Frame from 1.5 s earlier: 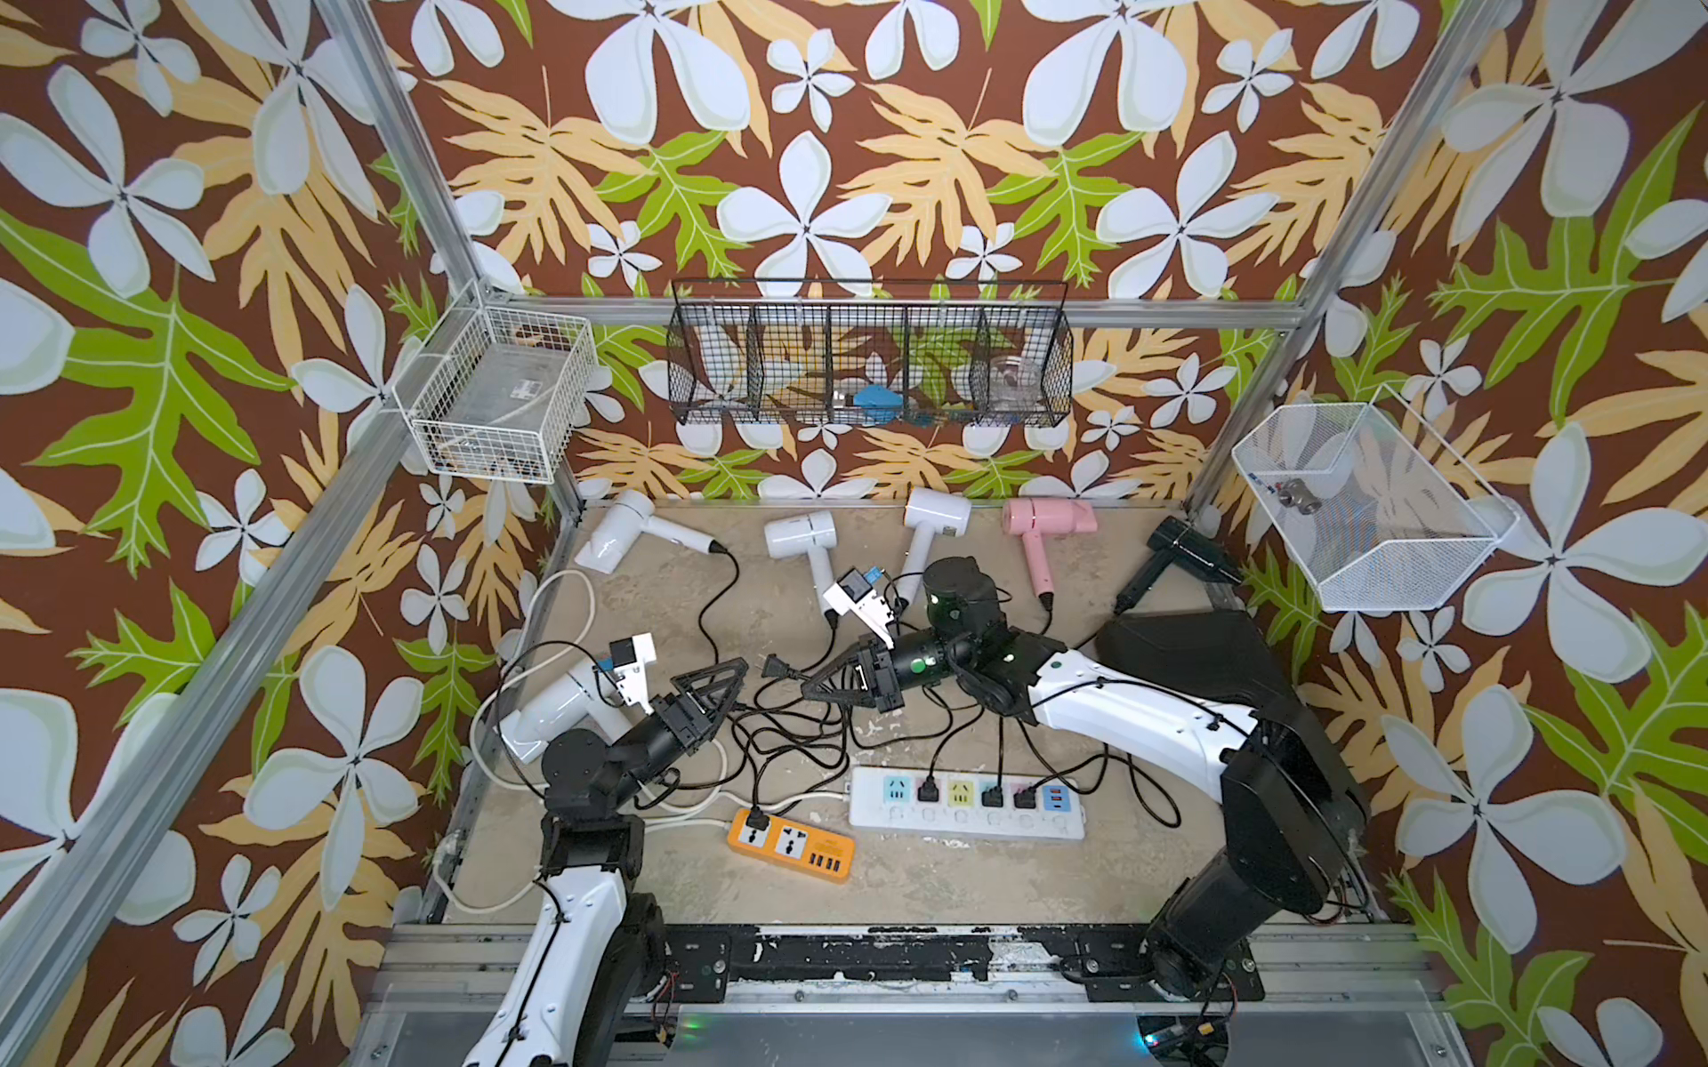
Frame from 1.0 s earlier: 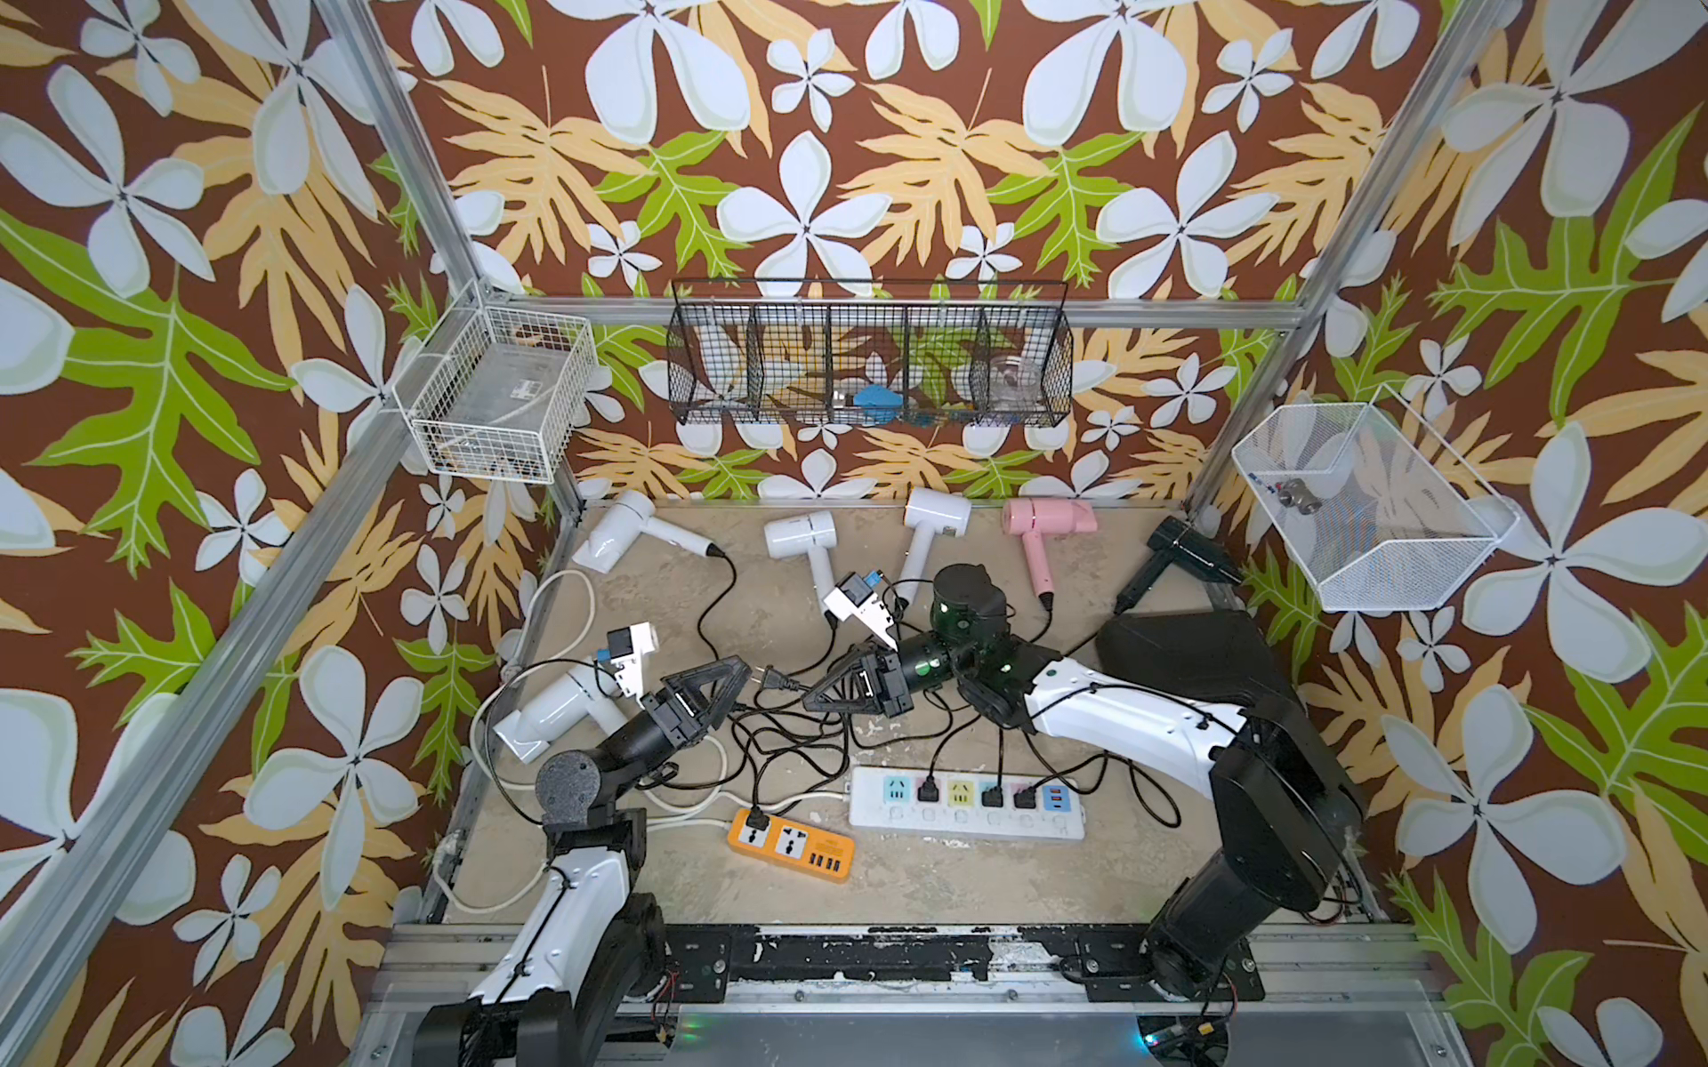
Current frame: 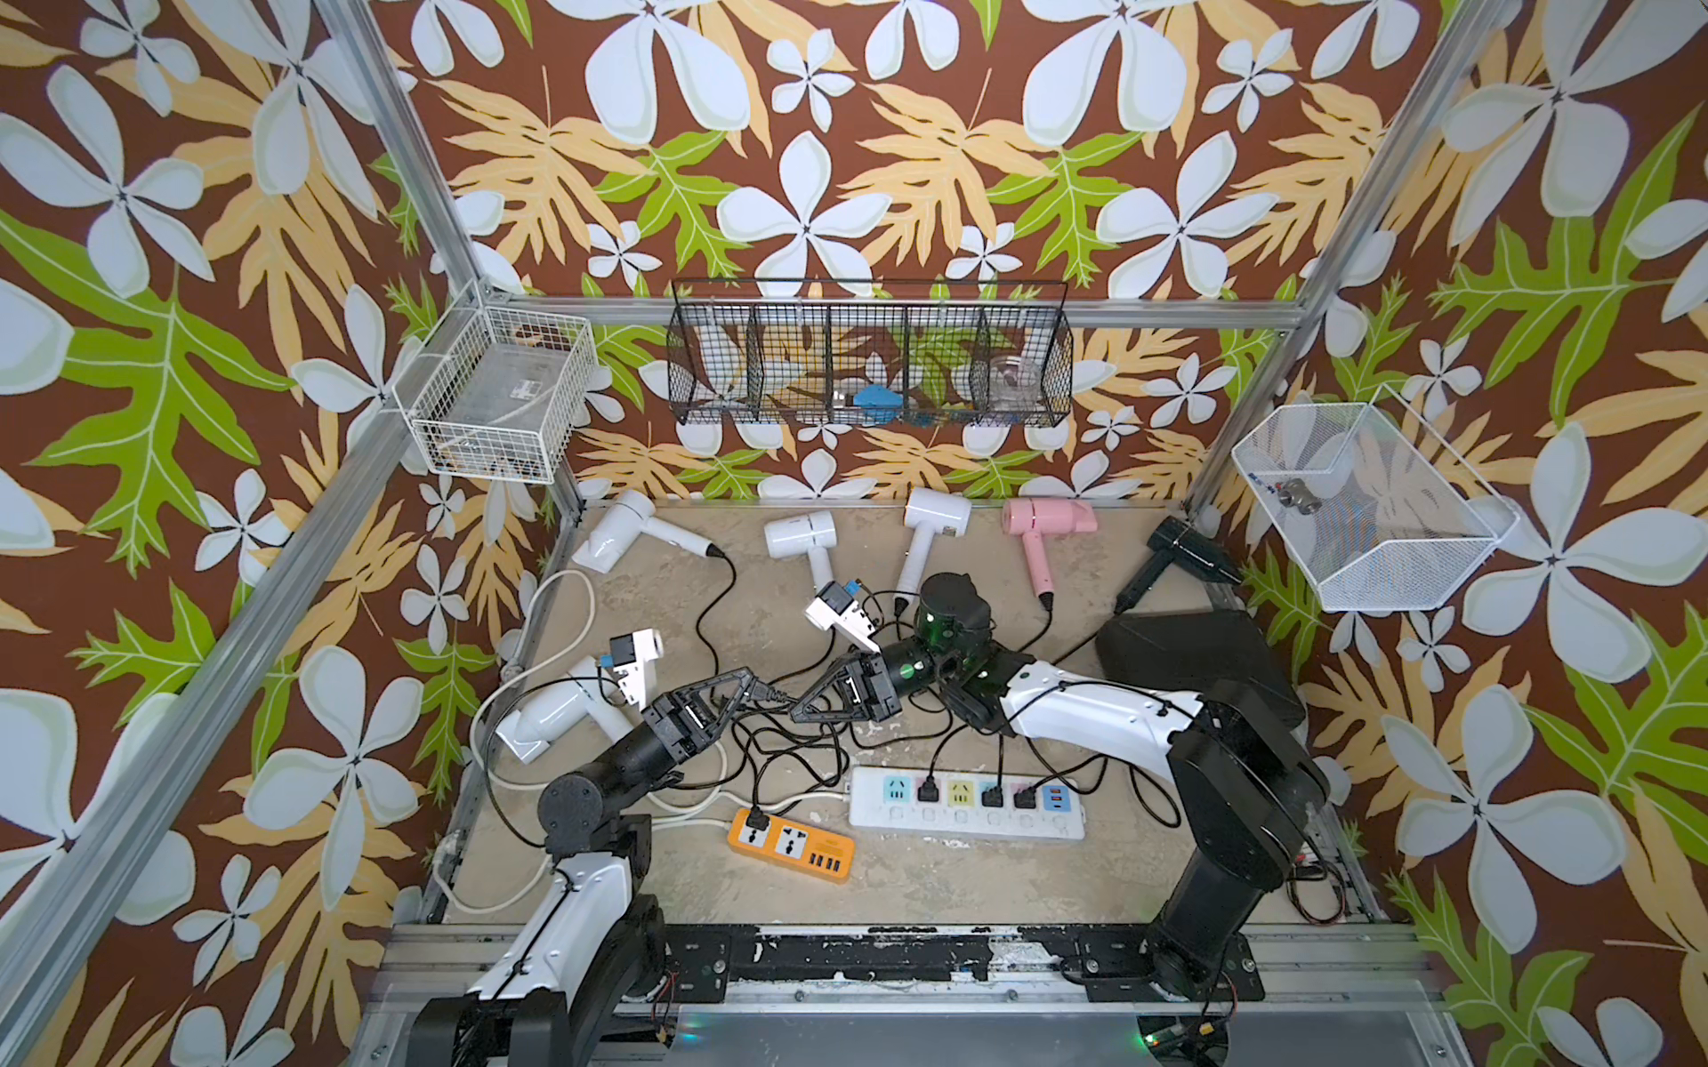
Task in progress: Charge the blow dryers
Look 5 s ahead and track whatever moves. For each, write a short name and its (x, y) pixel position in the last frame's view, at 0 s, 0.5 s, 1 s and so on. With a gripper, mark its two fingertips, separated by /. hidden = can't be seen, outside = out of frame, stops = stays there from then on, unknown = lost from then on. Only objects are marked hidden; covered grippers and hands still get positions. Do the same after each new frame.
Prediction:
black plug A: (763, 696) (757, 673) (751, 650) (746, 651) (742, 655) (739, 657) (739, 659) (739, 659) (748, 652) (761, 659) (777, 704)
robot's left gripper: (751, 673)/(750, 674) (736, 653)/(735, 653) (725, 632)/(725, 631) (727, 639)/(727, 639) (722, 647)/(722, 647) (722, 648)/(721, 647) (723, 653)/(722, 652) (727, 654)/(726, 654) (730, 646)/(729, 644) (717, 629)/(741, 612) (693, 659)/(725, 636)
robot's right gripper: (792, 717)/(791, 717) (803, 699)/(815, 674) (785, 732)/(787, 708) (749, 696)/(747, 693) (750, 670)/(749, 672) (746, 656)/(747, 661) (738, 644)/(739, 646) (742, 656)/(743, 659) (747, 657)/(747, 657) (761, 660)/(762, 659) (787, 708)/(788, 706)

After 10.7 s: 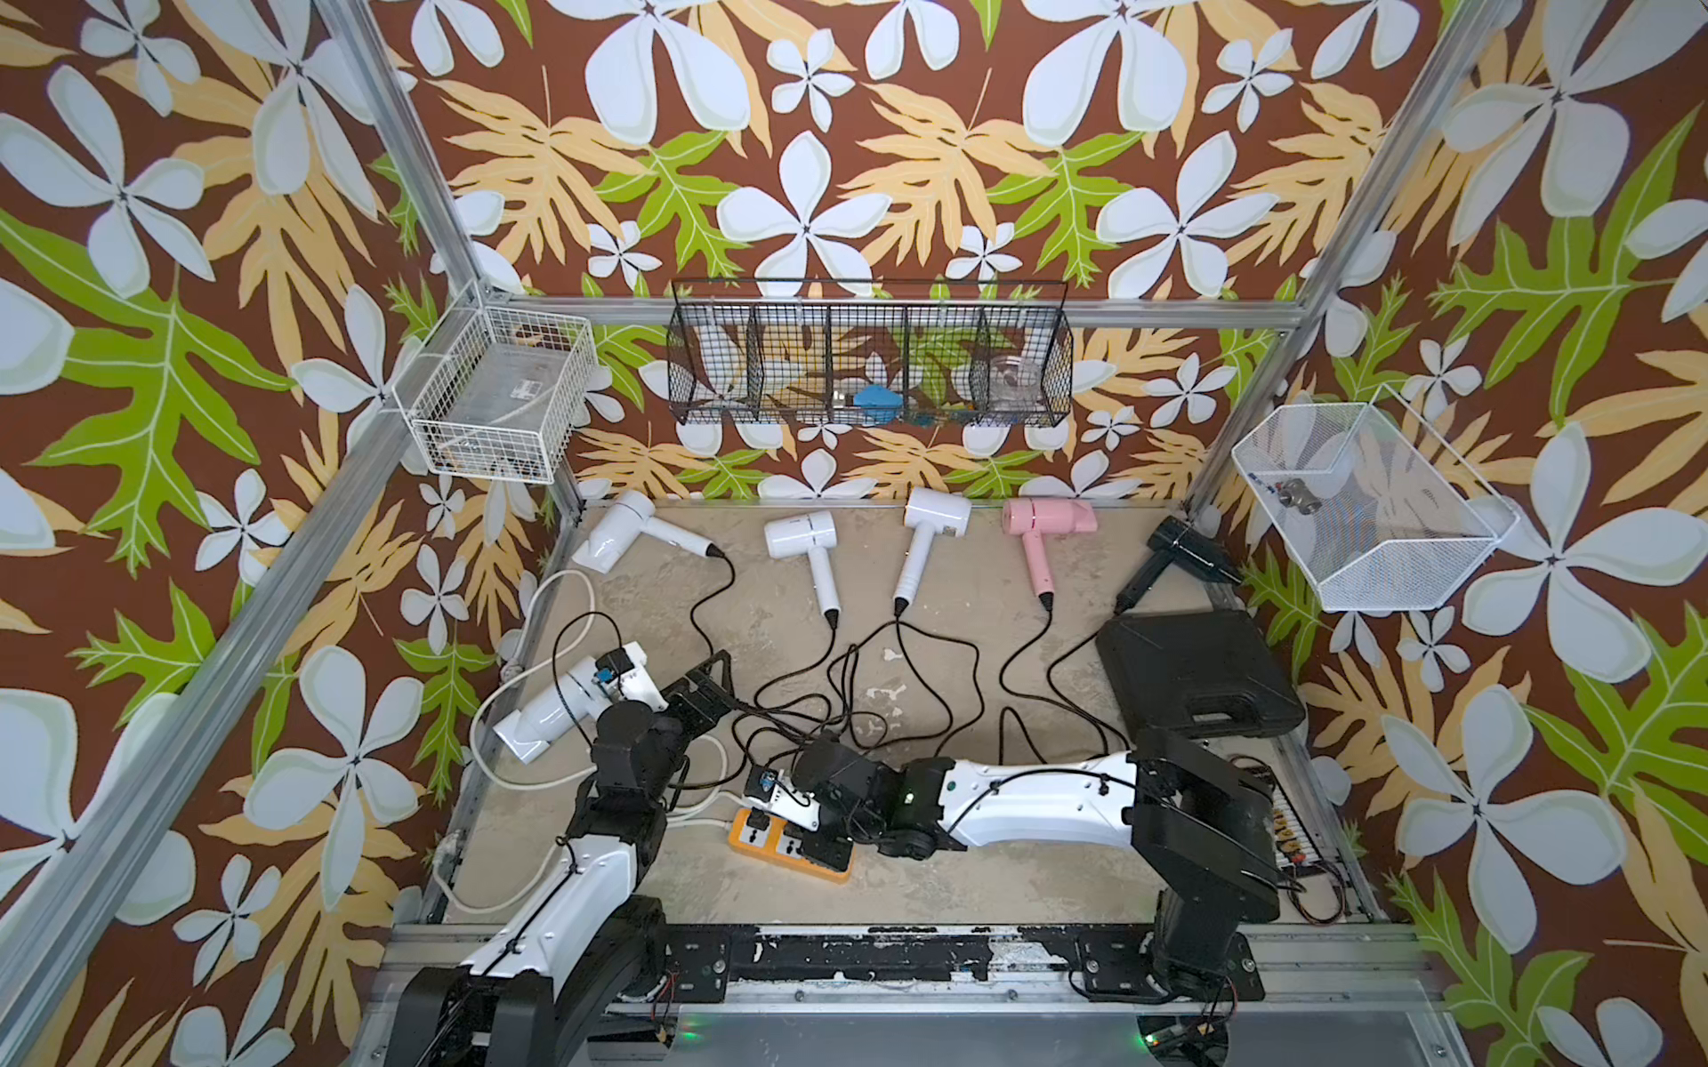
black plug B: (745, 712) (745, 712) (745, 712) (745, 712) (745, 712) (745, 712) (745, 712) (746, 709) (749, 700) (767, 689) (828, 663)
robot's right gripper: (798, 832)/(800, 826) (809, 831)/(811, 826) (805, 832)/(806, 826) (808, 836)/(816, 808) (815, 783)/(847, 725) (841, 691)/(880, 669) (835, 698)/(861, 693) (838, 697)/(838, 697) (851, 645)/(853, 645) (864, 633)/(866, 633) (881, 568)/(882, 568)

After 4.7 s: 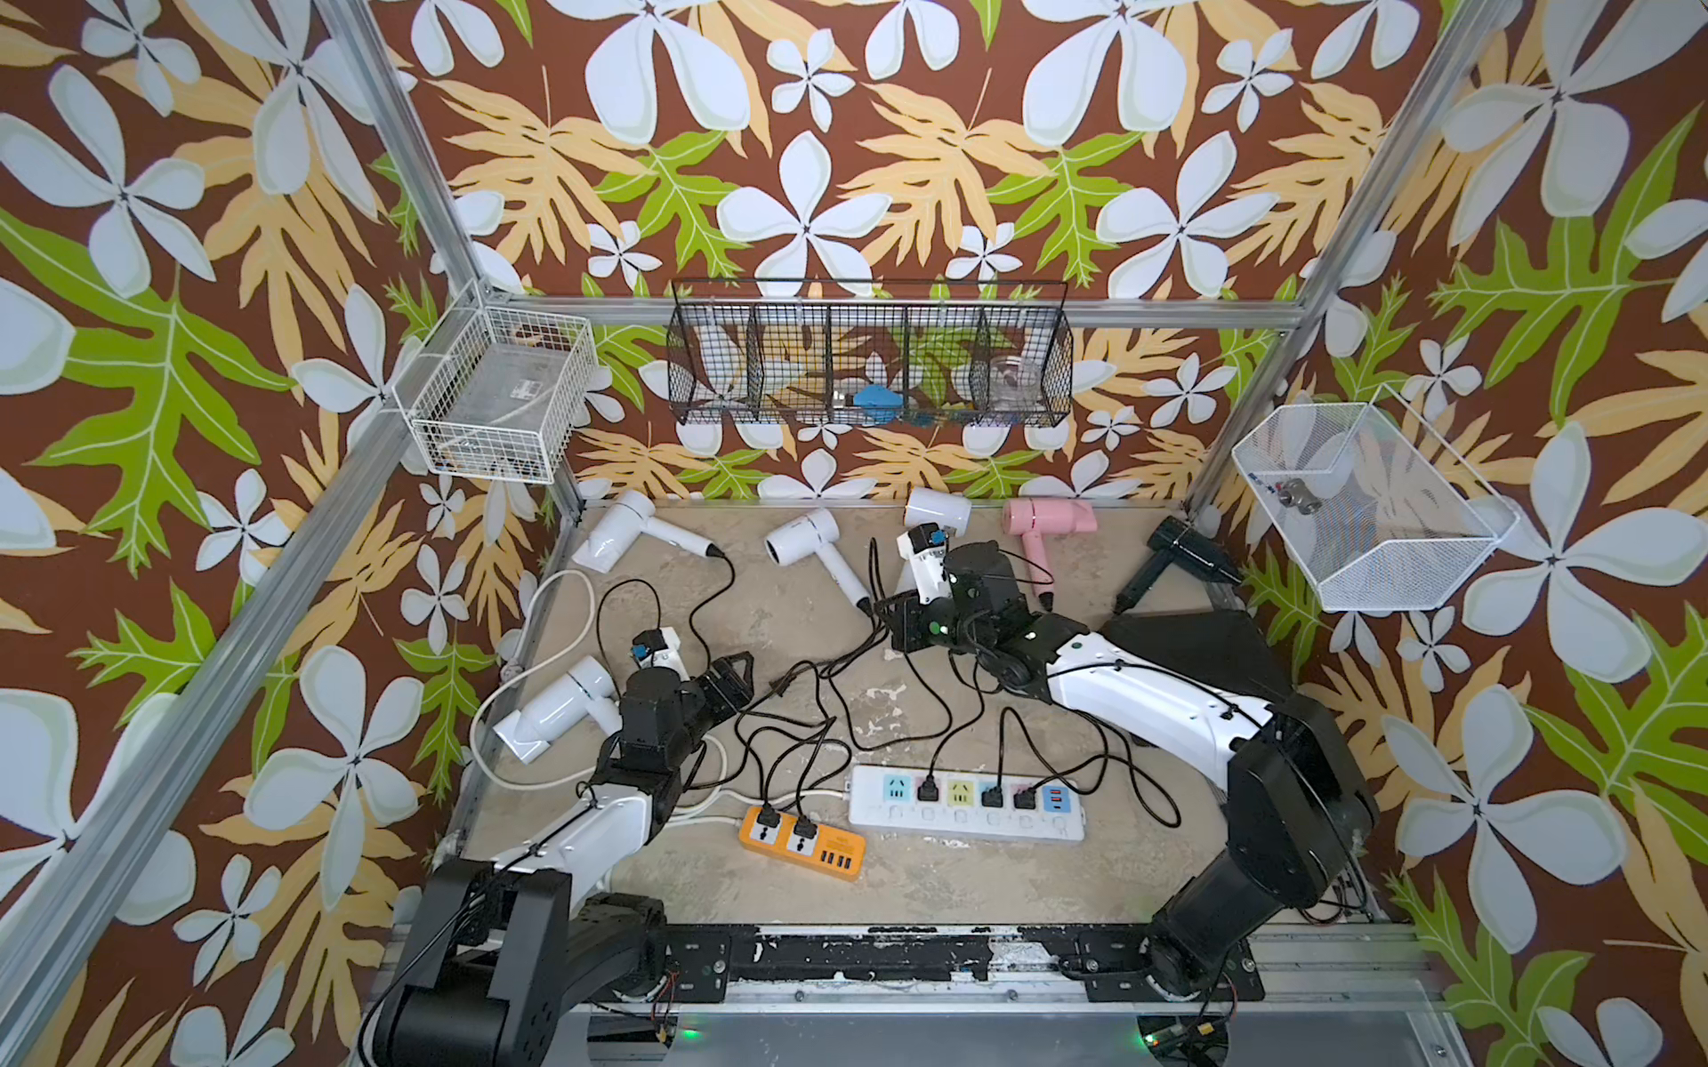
black plug B: (782, 683) (867, 646) (857, 638) (837, 670) (836, 678) (838, 678) (838, 678) (841, 680) (858, 667) (862, 637) (832, 630)
robot's left gripper: (715, 679)/(751, 657) (726, 673)/(760, 656) (756, 668)/(792, 659) (768, 663)/(808, 661) (748, 663)/(794, 655) (738, 667)/(784, 654) (737, 665)/(784, 652) (737, 666)/(783, 652) (739, 667)/(785, 654) (754, 660)/(798, 656) (789, 657)/(827, 663)
robot's right gripper: (874, 608)/(876, 608) (875, 546)/(877, 546) (859, 536)/(860, 536) (828, 569)/(834, 571) (842, 592)/(868, 592) (840, 654)/(860, 652) (831, 672)/(851, 671) (828, 673)/(837, 674) (853, 649)/(855, 649) (863, 616)/(865, 616) (831, 611)/(832, 611)

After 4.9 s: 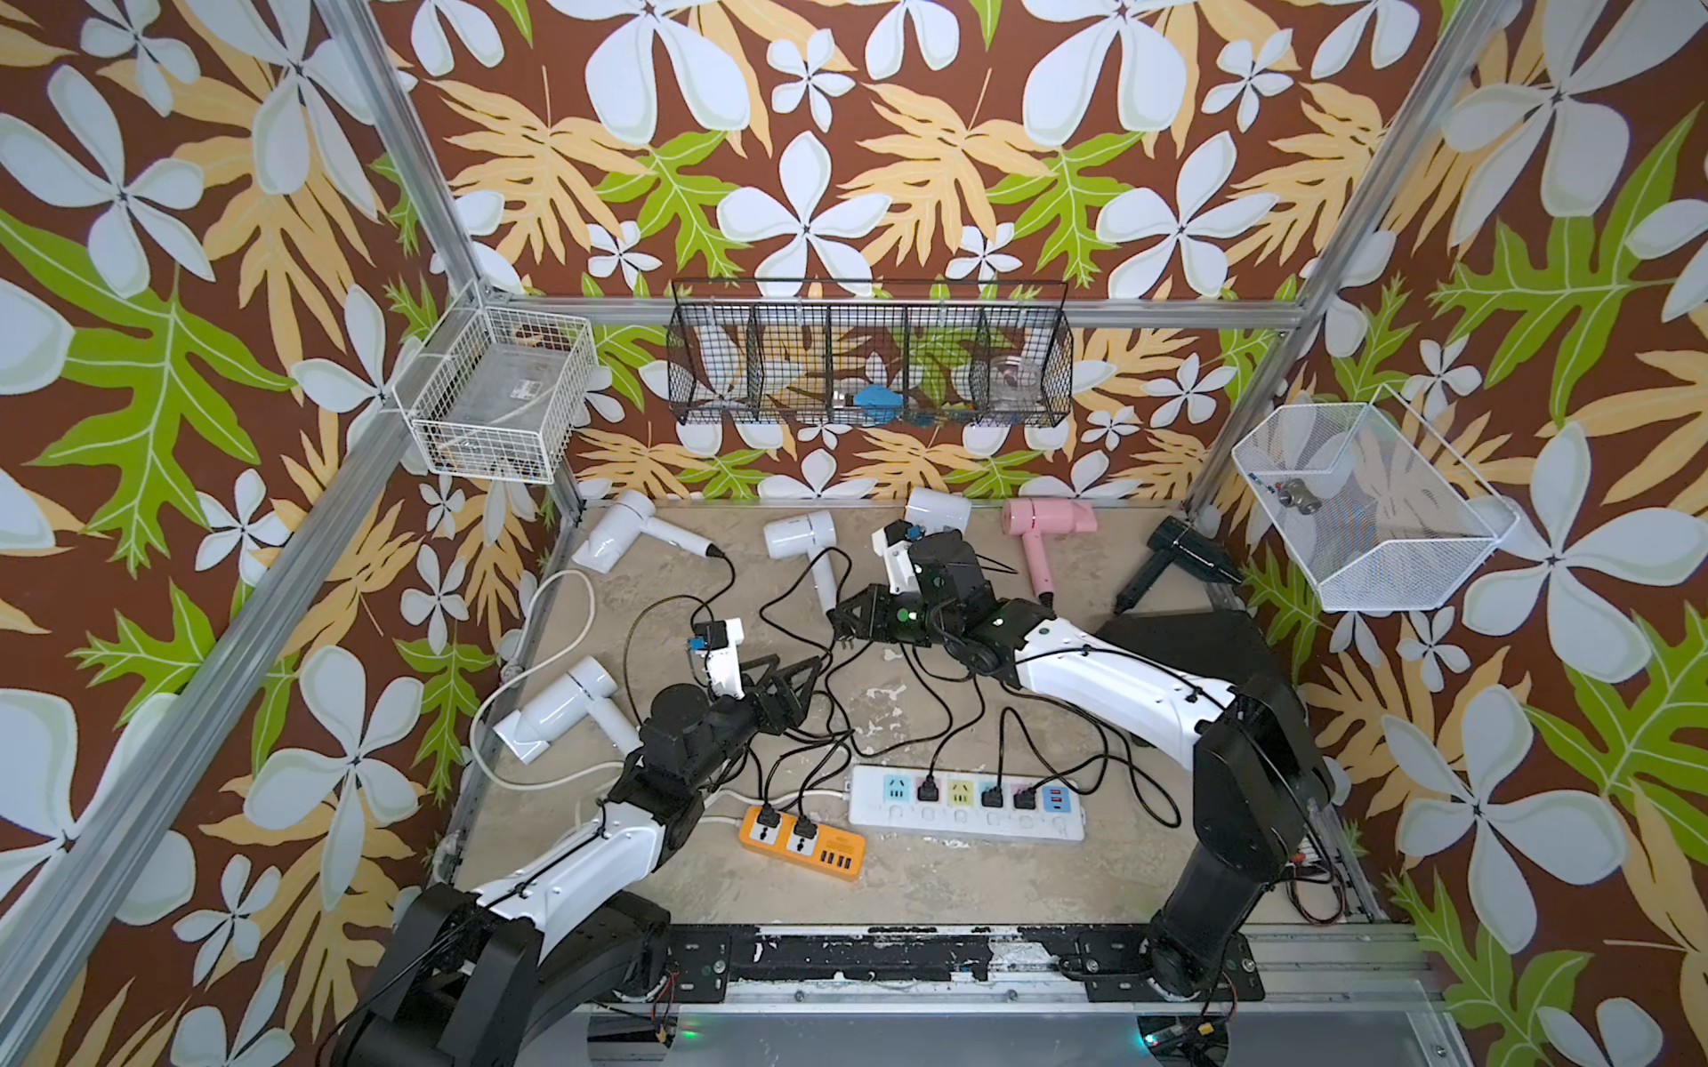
black plug B: (835, 624) (819, 651) (819, 655) (822, 654) (829, 626) (855, 642) (857, 658) (867, 665) (875, 670) hidden hidden
robot's left gripper: (780, 658)/(820, 662) (805, 661)/(836, 667) (817, 663)/(825, 664) (822, 664)/(825, 665) (825, 665)/(829, 666) (848, 674)/(852, 676) (856, 678)/(861, 680) (858, 681)/(862, 684) (818, 666)/(869, 696) (794, 658)/(859, 677) (780, 659)/(846, 674)
robot's right gripper: (838, 610)/(839, 610) (811, 622)/(812, 623) (808, 630)/(810, 630) (811, 631)/(820, 631) (843, 616)/(864, 613) (849, 656)/(872, 648) (846, 667)/(860, 662) (850, 669)/(852, 668) (884, 667)/(888, 665) (934, 716)/(940, 714) (940, 757)/(947, 756)

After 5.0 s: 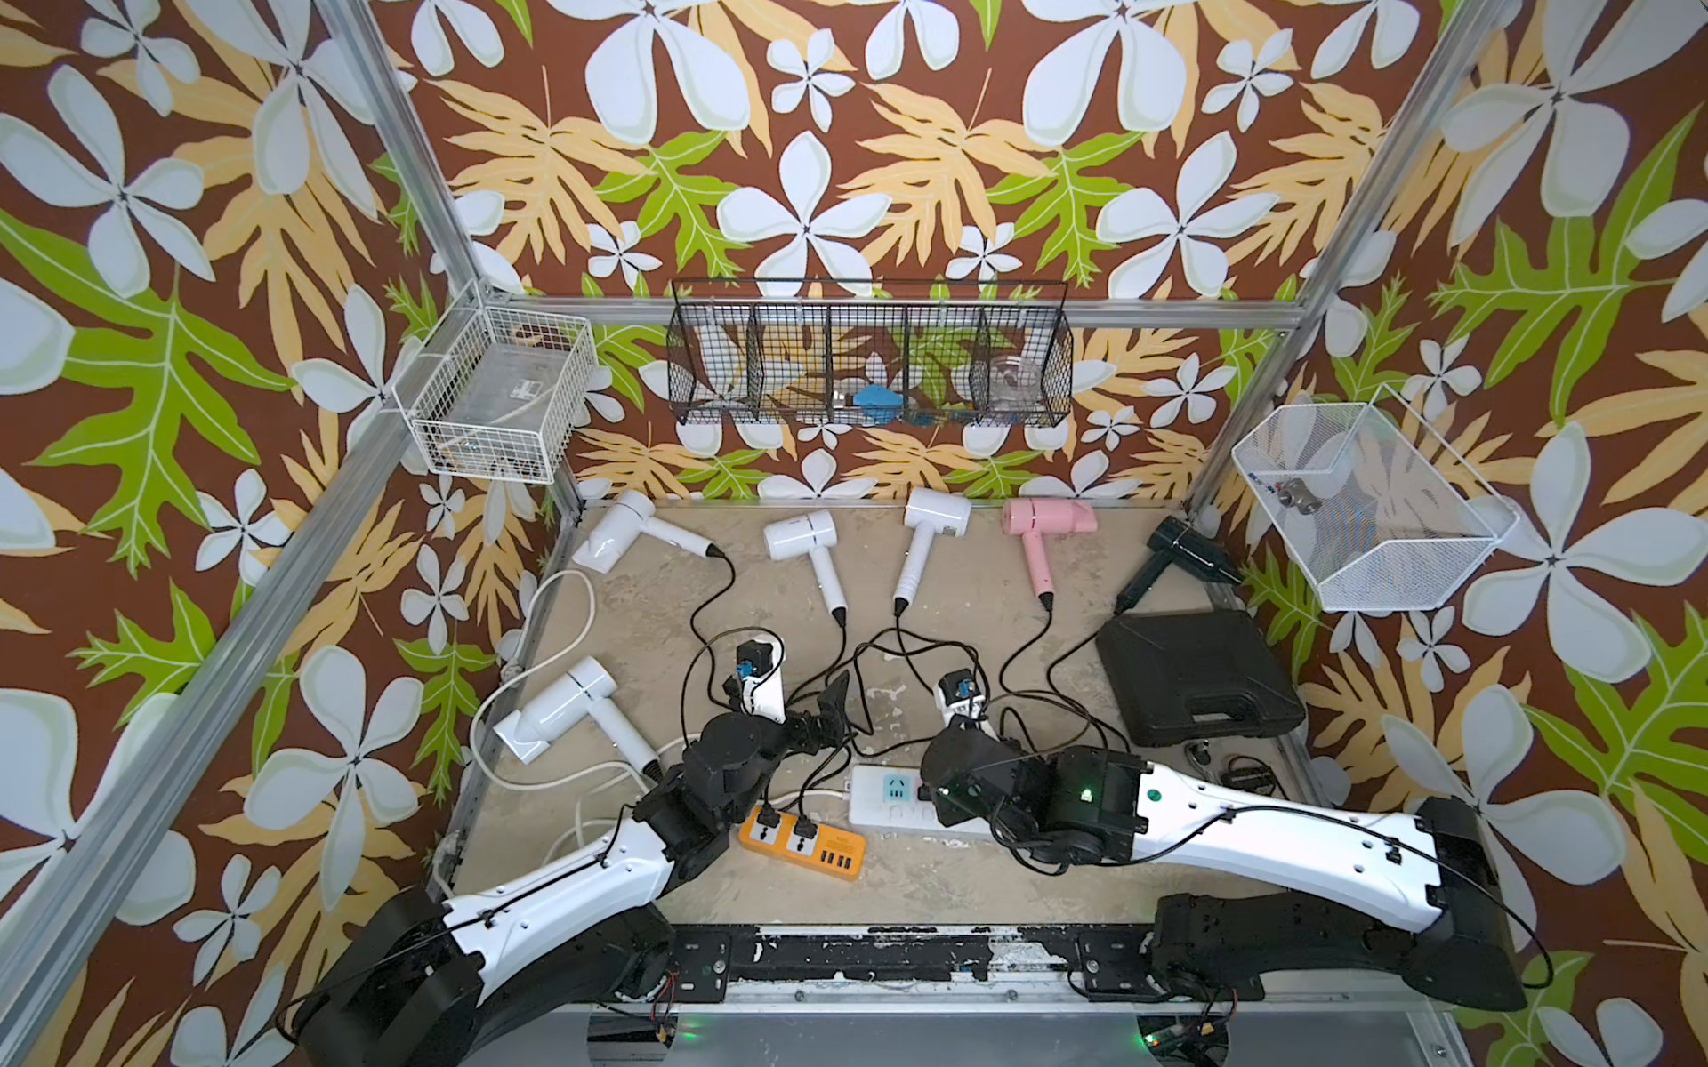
robot's right gripper: (940, 757)/(947, 756) (955, 789)/(962, 788) (965, 787)/(971, 787) (963, 792)/(970, 792) (961, 786)/(968, 786) (957, 784)/(963, 784) (963, 780)/(970, 780) (957, 782)/(964, 782) (955, 787)/(961, 787) stops

